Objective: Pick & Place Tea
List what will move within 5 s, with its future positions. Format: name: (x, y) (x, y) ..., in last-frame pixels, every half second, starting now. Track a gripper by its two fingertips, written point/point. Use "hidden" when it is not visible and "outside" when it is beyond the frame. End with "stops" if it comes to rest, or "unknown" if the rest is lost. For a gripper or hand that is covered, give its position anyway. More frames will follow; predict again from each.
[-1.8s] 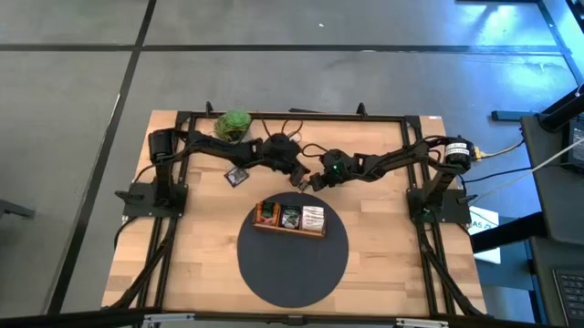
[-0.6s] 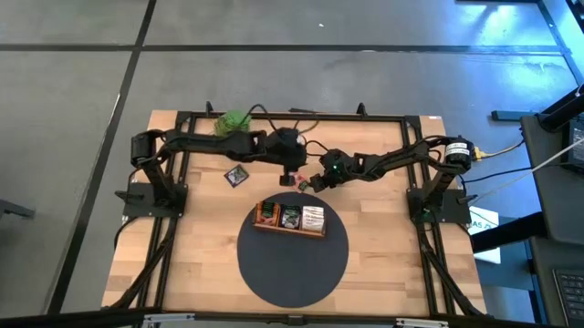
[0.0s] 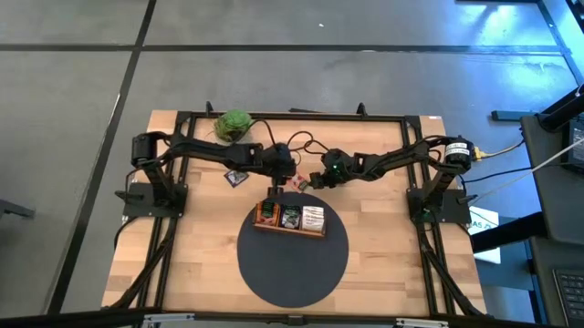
pink tea packet: (298, 183) (298, 183) (299, 182) (300, 181) (302, 180) (305, 176) (306, 171) (307, 180) (302, 198) (297, 209) (295, 208)
robot's left gripper: (292, 172)/(292, 178) (293, 178)/(292, 184) (294, 181)/(295, 187) (299, 185)/(301, 190) (298, 182)/(300, 188) (298, 174)/(300, 178) (296, 148)/(299, 153) (300, 170)/(301, 175) (301, 191)/(302, 196) stops
robot's right gripper: (308, 185)/(314, 184) (307, 185)/(313, 185) (307, 184)/(313, 184) (308, 185)/(314, 186) (310, 184)/(313, 184) (311, 180)/(311, 180) (313, 170)/(313, 170) (316, 180)/(316, 180) (312, 206)/(312, 206) (305, 207)/(305, 206) (303, 205)/(303, 205)

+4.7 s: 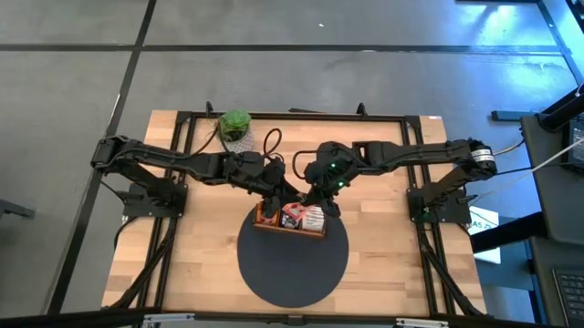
pink tea packet: (296, 209) (294, 207) (276, 199) (269, 213) stops
robot's left gripper: (301, 195)/(301, 200) (301, 197)/(301, 198) (281, 186)/(281, 186) (268, 204)/(268, 204) (269, 207)/(269, 207) (268, 201)/(269, 202) (273, 203)/(273, 204) (272, 200)/(274, 205) (278, 212)/(277, 219) (275, 204)/(274, 210) (272, 210)/(272, 216)
robot's right gripper: (303, 206)/(303, 205) (302, 206)/(302, 205) (318, 177)/(318, 171) (314, 166)/(317, 161) (302, 182)/(304, 177) stops

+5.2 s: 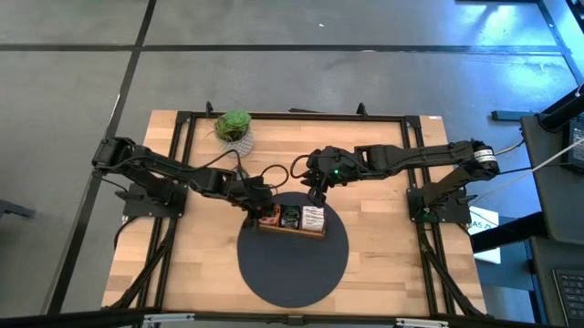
robot's left gripper: (272, 210)/(272, 216) (272, 211)/(272, 215) (274, 212)/(274, 212) (272, 213)/(272, 213) (270, 212)/(270, 212) (270, 215)/(270, 215) (270, 215)/(270, 215) (270, 213)/(270, 214) (271, 207)/(271, 213) (254, 187)/(255, 192) (233, 176)/(237, 178)
robot's right gripper: (301, 183)/(303, 177) (301, 183)/(303, 177) (305, 184)/(307, 179) (305, 186)/(307, 180) (304, 185)/(307, 180) (304, 185)/(306, 180) (304, 185)/(307, 180) (304, 185)/(307, 180) (304, 185)/(307, 180) (305, 185)/(307, 180) (305, 172)/(308, 166)

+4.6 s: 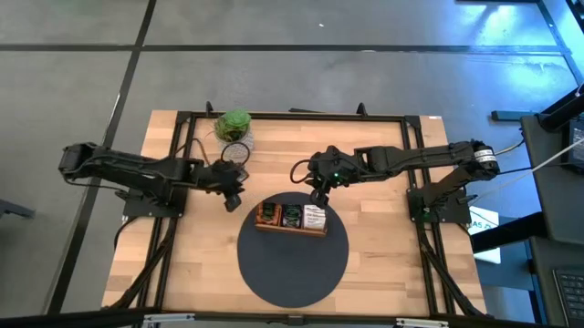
dark purple tea packet: hidden (241, 175) (261, 174) (285, 175) (305, 179) stops
robot's left gripper: (247, 186)/(248, 191) (233, 176)/(237, 178) (256, 175)/(259, 177) (278, 176)/(280, 179) (300, 181)/(302, 184) (304, 181)/(306, 184) (304, 180)/(306, 183) (305, 182)/(307, 185) (307, 183)/(309, 186) (308, 185)/(309, 189) (303, 171)/(304, 175)
robot's right gripper: (305, 183)/(307, 178) (304, 171)/(307, 166) (311, 166)/(314, 162) (307, 167)/(310, 164) (316, 172)/(320, 170) (316, 179)/(328, 173) (308, 186)/(320, 182) (307, 191)/(318, 186) (307, 192)/(316, 187) stops

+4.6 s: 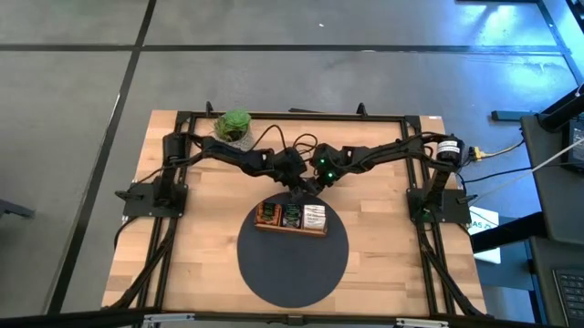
dark purple tea packet: (304, 183) (304, 183) (303, 183) (303, 182) (304, 174) (298, 183) (291, 199) (290, 214) hidden hidden hidden
robot's left gripper: (307, 185)/(308, 188) (296, 174)/(297, 178) (294, 184)/(295, 188) (295, 183)/(296, 187) (296, 174)/(297, 178) (280, 160)/(280, 165) (246, 173)/(245, 178) (233, 171)/(232, 176) stops
robot's right gripper: (307, 193)/(313, 189) (308, 193)/(313, 189) (307, 192)/(313, 189) (306, 191)/(311, 188) (309, 181)/(310, 180) (315, 173)/(315, 173) (296, 202)/(296, 202) (299, 218)/(299, 218) stops

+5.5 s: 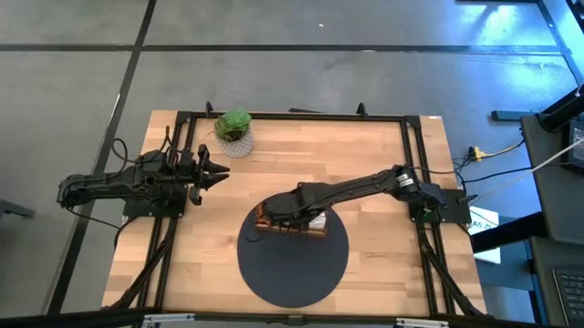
robot's right gripper: (299, 222)/(300, 214) (278, 220)/(280, 213) (289, 224)/(290, 219) (279, 227)/(280, 221) (309, 218)/(309, 211) (343, 206)/(342, 200) (364, 201)/(363, 195) (371, 195)/(370, 190) (368, 189)/(367, 184) stops

